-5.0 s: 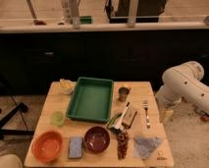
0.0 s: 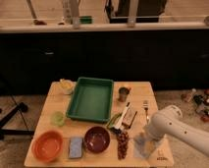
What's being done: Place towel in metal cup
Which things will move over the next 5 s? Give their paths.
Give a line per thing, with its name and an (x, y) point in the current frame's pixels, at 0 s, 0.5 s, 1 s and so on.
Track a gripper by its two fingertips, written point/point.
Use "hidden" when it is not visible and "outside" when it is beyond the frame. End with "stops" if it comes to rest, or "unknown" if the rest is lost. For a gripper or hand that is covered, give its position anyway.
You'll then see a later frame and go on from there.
blue-gray towel: (146, 146) (145, 141) (144, 136) (143, 131) (143, 125) (142, 120) (141, 115) (141, 109) (140, 104) (139, 99) (138, 93)
robot's right gripper: (145, 151)/(143, 128) (145, 150)/(144, 134) (145, 144)/(145, 141) (147, 140)/(147, 138) (149, 135)/(149, 133) (150, 130)/(150, 128) (148, 121)/(148, 119) (148, 110)/(148, 109) (145, 101)/(145, 100) (143, 96)/(144, 95) (140, 91)/(140, 90)

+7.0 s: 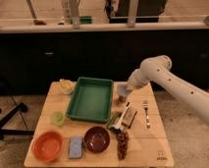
blue-gray towel: (126, 90) (121, 90) (114, 91) (118, 89) (121, 91) (122, 89) (124, 90) (125, 91) (125, 91) (124, 92) (123, 92)
robot's right gripper: (127, 87)/(127, 86) (121, 87)/(121, 85) (116, 88)/(116, 86) (120, 88)/(120, 86) (122, 88)/(122, 87) (123, 87)/(123, 86) (125, 87)/(125, 86) (125, 88)/(125, 87) (126, 88)/(126, 87) (125, 92)/(126, 87) (123, 96)/(125, 83)

